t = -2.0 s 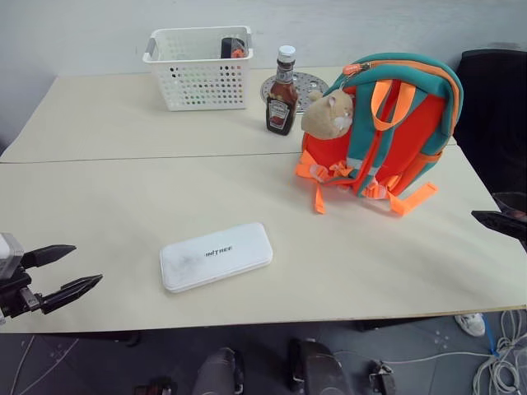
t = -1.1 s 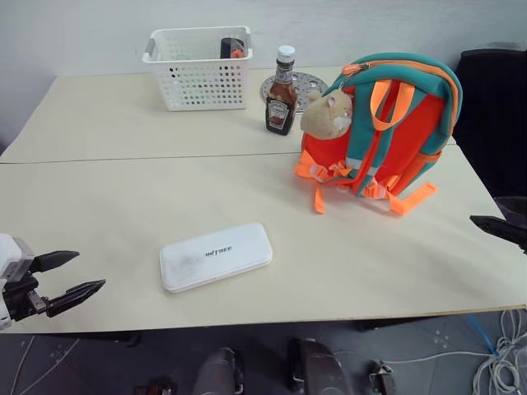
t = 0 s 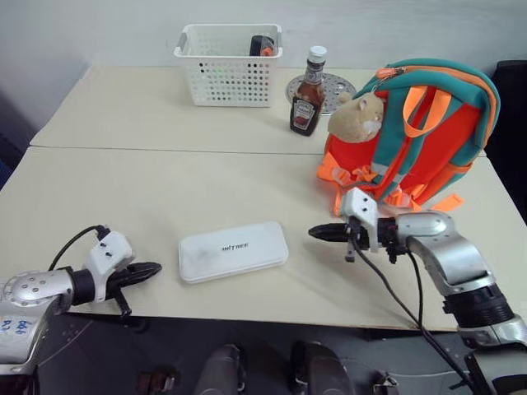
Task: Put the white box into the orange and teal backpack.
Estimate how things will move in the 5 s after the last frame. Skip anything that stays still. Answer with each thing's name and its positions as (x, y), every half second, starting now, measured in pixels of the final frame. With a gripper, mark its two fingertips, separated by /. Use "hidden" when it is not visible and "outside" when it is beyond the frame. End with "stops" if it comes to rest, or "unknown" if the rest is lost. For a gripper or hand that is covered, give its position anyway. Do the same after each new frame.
white flat box: (234, 252) (240, 248) (240, 246) (242, 245) (244, 243) (244, 239) (243, 230) (243, 221) (220, 172) (200, 150) (196, 145)
orange and teal backpack: (414, 133) (414, 133) (409, 132) (410, 132) (412, 132) (413, 133) (414, 133) (415, 133) (411, 132) (408, 130) (399, 133)
beige plush hamster keychain: (357, 118) (357, 118) (352, 118) (352, 117) (354, 117) (355, 117) (356, 117) (358, 118) (354, 116) (352, 112) (336, 119)
left gripper: (161, 267)/(160, 265) (187, 256)/(185, 253) (189, 244)/(187, 240) (195, 242)/(191, 241) (208, 237)/(203, 241) (224, 235)/(218, 242) (221, 232)/(215, 237) (218, 228)/(213, 232) (202, 187)/(197, 188) (186, 168)/(183, 167) (183, 161)/(179, 161)
right gripper: (308, 233)/(310, 230) (292, 241)/(294, 239) (294, 251)/(295, 249) (296, 249)/(297, 246) (297, 247)/(298, 245) (301, 245)/(303, 242) (321, 238)/(324, 232) (340, 232)/(345, 223) (380, 186)/(400, 176) (352, 140)/(379, 136) (350, 145)/(363, 143)

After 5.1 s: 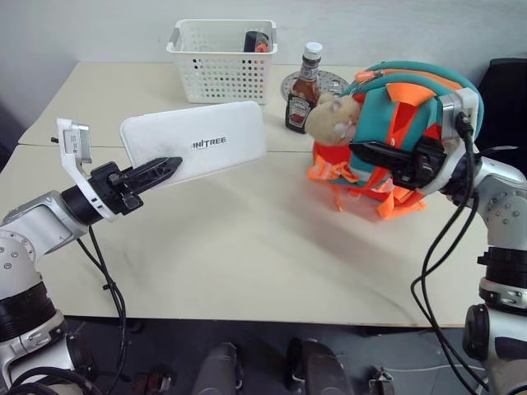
white flat box: (195, 144) (195, 135) (190, 136) (168, 154) (186, 172) (221, 196) (243, 203) (202, 187) (208, 185) (233, 189) (244, 199)
orange and teal backpack: (397, 134) (364, 167) (343, 194) (344, 199) (343, 200) (348, 200) (351, 200) (346, 200) (347, 199) (351, 201) (354, 203)
beige plush hamster keychain: (333, 120) (312, 172) (299, 211) (301, 220) (300, 222) (304, 223) (304, 223) (297, 222) (297, 222) (295, 224) (288, 226)
left gripper: (182, 160)/(179, 160) (179, 153)/(175, 150) (170, 157)/(168, 151) (150, 178)/(151, 168) (164, 197)/(165, 184) (198, 221)/(197, 205) (220, 229)/(217, 212) (179, 215)/(178, 198) (183, 211)/(182, 194) (209, 210)/(207, 194) (221, 222)/(219, 205)
right gripper: (349, 146)/(360, 144) (340, 192)/(349, 187) (334, 229)/(342, 223) (337, 240)/(345, 234) (333, 244)/(342, 237) (338, 243)/(346, 236) (338, 244)/(346, 237) (329, 244)/(338, 238) (330, 245)/(339, 238) (329, 250)/(338, 244) (324, 253)/(334, 246)

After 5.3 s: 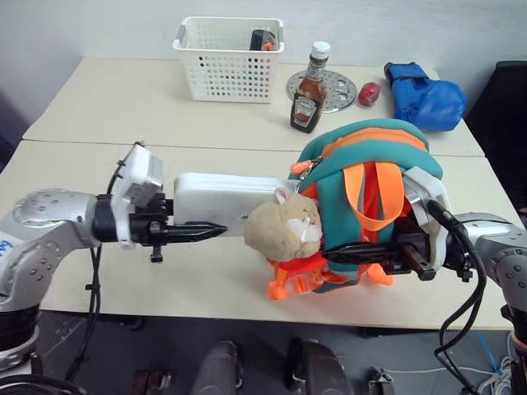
white flat box: (251, 206) (216, 187) (245, 188) hidden hidden hidden hidden hidden hidden hidden hidden
orange and teal backpack: (356, 204) (352, 203) (352, 202) (349, 203) (344, 205) (340, 204) (338, 202) (339, 206) (339, 207) (334, 208) (332, 207)
beige plush hamster keychain: (283, 226) (295, 235) (289, 231) (275, 226) (262, 220) (246, 215) (246, 203) (250, 196) (232, 198) (213, 236) (226, 251)
left gripper: (228, 229)/(226, 211) (193, 214)/(192, 196) (220, 212)/(217, 195) (270, 219)/(267, 202) (307, 224)/(301, 202) (236, 236)/(231, 193) (245, 226)/(236, 178) (253, 212)/(240, 174) (224, 201)/(218, 185) (202, 237)/(201, 222) (218, 256)/(218, 239)
right gripper: (321, 254)/(331, 248) (331, 255)/(340, 249) (333, 253)/(342, 246) (326, 255)/(336, 248) (315, 255)/(325, 248) (309, 253)/(319, 247) (307, 249)/(317, 244) (308, 255)/(318, 249) (307, 255)/(317, 249) (307, 256)/(317, 250) (316, 259)/(328, 249)

